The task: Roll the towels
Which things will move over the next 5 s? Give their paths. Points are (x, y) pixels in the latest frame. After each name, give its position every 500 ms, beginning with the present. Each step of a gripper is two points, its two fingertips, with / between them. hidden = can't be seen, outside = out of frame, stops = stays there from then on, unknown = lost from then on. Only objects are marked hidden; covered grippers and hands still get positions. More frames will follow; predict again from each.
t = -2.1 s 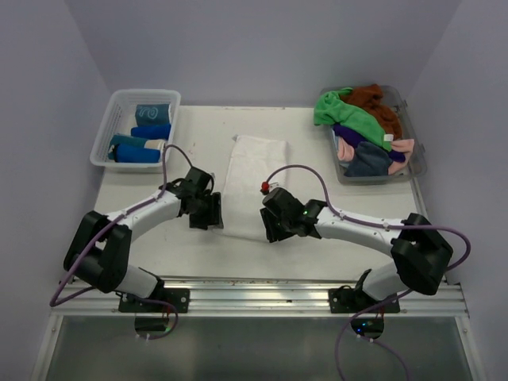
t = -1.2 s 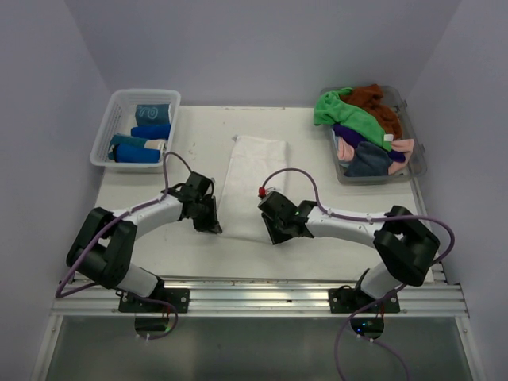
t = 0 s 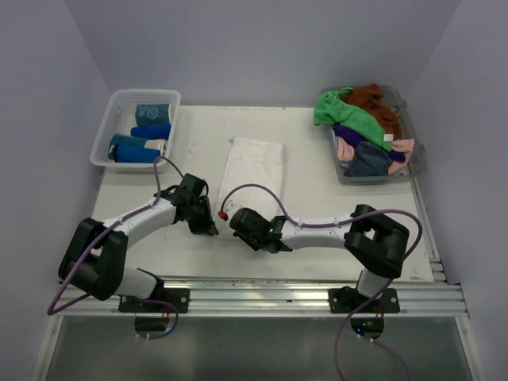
white towel: (250, 191) (251, 190) (251, 187) (251, 183) (251, 184) (252, 187) (252, 190) (251, 189) (250, 189) (245, 194) (241, 199)
robot's left gripper: (216, 232)/(216, 232) (205, 224)/(219, 219) (206, 219)/(219, 214) (204, 219)/(225, 212) (209, 221)/(226, 206) (213, 219)/(224, 205) (218, 214)/(218, 214) (219, 219)/(219, 219) (216, 218)/(216, 218) (208, 221)/(210, 218) (192, 223)/(200, 209)
robot's right gripper: (252, 236)/(253, 235) (247, 233)/(248, 233) (248, 224)/(248, 224) (246, 219)/(246, 219) (247, 220)/(247, 220) (248, 222)/(248, 222) (241, 236)/(249, 231) (232, 243)/(244, 226) (237, 239)/(241, 230) (233, 236)/(233, 236) (225, 236)/(225, 235)

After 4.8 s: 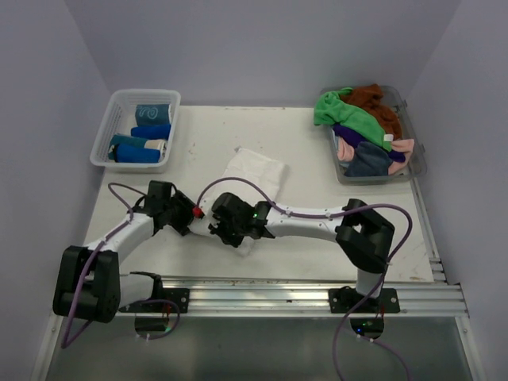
white towel: (241, 200) (241, 199) (243, 197) (245, 195) (245, 195) stops
robot's left gripper: (198, 225)/(206, 213) (188, 223)/(197, 209) (187, 212)/(192, 207) (206, 212)/(210, 209) (210, 206)/(214, 204) (213, 206)/(215, 204) stops
robot's right gripper: (226, 240)/(226, 239) (226, 235)/(226, 235) (227, 228)/(227, 228) (228, 226)/(228, 227) (229, 225)/(230, 225) (236, 211)/(244, 210) (231, 226)/(232, 225) (240, 224)/(241, 224) (245, 222)/(246, 222) (256, 222)/(256, 222) (252, 212)/(254, 212)

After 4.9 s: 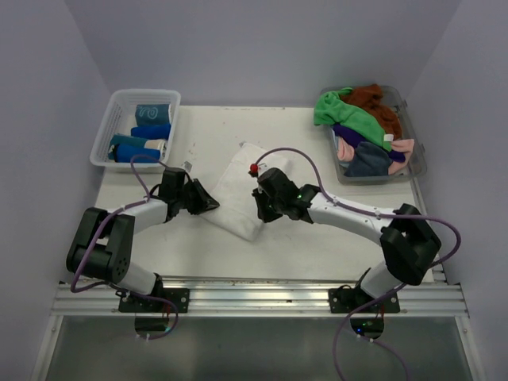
white towel: (247, 191) (247, 191) (247, 191) (247, 191) (247, 191) (247, 191) (245, 189) (243, 194) (242, 200) stops
robot's left gripper: (216, 206)/(218, 204) (216, 206)/(218, 204) (216, 206)/(218, 204) (216, 206)/(218, 204) (216, 206)/(217, 204) (215, 206)/(217, 204) (209, 206)/(215, 201) (187, 198)/(196, 189) (188, 222)/(205, 208) (198, 223)/(211, 209) (205, 217)/(206, 215)
robot's right gripper: (258, 216)/(260, 215) (249, 222)/(250, 222) (251, 223)/(253, 222) (230, 230)/(237, 220) (233, 236)/(242, 221) (236, 232)/(244, 219) (239, 225)/(240, 223) (235, 229)/(236, 228) (230, 233)/(231, 233) (230, 235)/(231, 235) (226, 235)/(235, 229)

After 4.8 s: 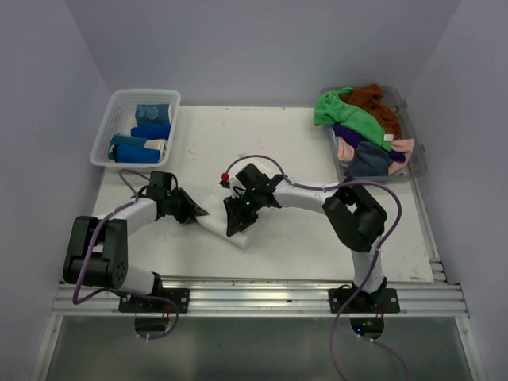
robot's left gripper: (205, 216)/(206, 214) (204, 217)/(206, 216) (204, 217)/(205, 216) (195, 221)/(208, 206) (192, 212)/(205, 198) (201, 205)/(211, 197) (207, 205)/(216, 198) (211, 204)/(219, 197) stops
robot's right gripper: (228, 235)/(233, 233) (219, 237)/(232, 223) (219, 237)/(225, 227) (222, 222)/(224, 221) (221, 225)/(222, 225) (221, 226)/(222, 227) (221, 226)/(222, 226) (230, 230)/(240, 227) (235, 234)/(238, 234) (236, 234)/(246, 232) (233, 228)/(246, 218)

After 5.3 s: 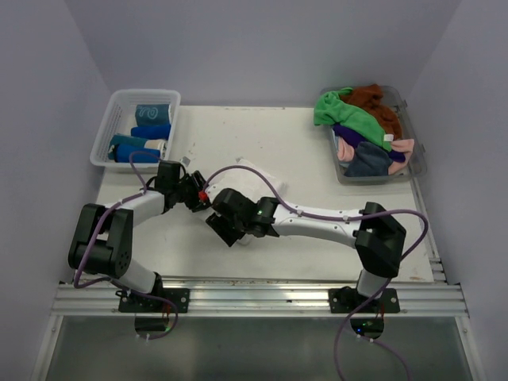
robot's left gripper: (212, 204)/(220, 198) (212, 204)/(220, 198) (203, 200)/(218, 187) (193, 194)/(207, 181) (203, 217)/(217, 203) (212, 209)/(220, 199) (213, 210)/(219, 201) (213, 211)/(219, 202) (213, 211)/(219, 203) (209, 210)/(221, 195) (211, 209)/(223, 193)
robot's right gripper: (224, 236)/(235, 223) (230, 236)/(242, 221) (237, 226)/(237, 225) (238, 222)/(239, 222) (239, 221)/(240, 221) (239, 222)/(239, 222) (242, 218)/(253, 217) (226, 230)/(238, 213) (229, 224)/(236, 213) (233, 213)/(237, 209) (234, 210)/(238, 209)

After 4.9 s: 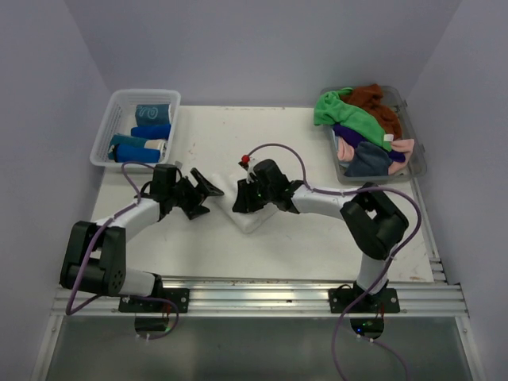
white towel: (247, 198) (244, 204) (244, 205) (244, 205) (244, 205) (244, 205) (242, 205) (236, 211) stops
robot's right gripper: (234, 210)/(238, 208) (230, 214)/(233, 215) (232, 214)/(246, 213) (225, 218)/(246, 203) (223, 227)/(239, 206) (231, 218)/(236, 211) (230, 213)/(236, 209) (226, 215)/(232, 214) (227, 211)/(247, 201) (210, 231)/(227, 208) (223, 224)/(230, 213)

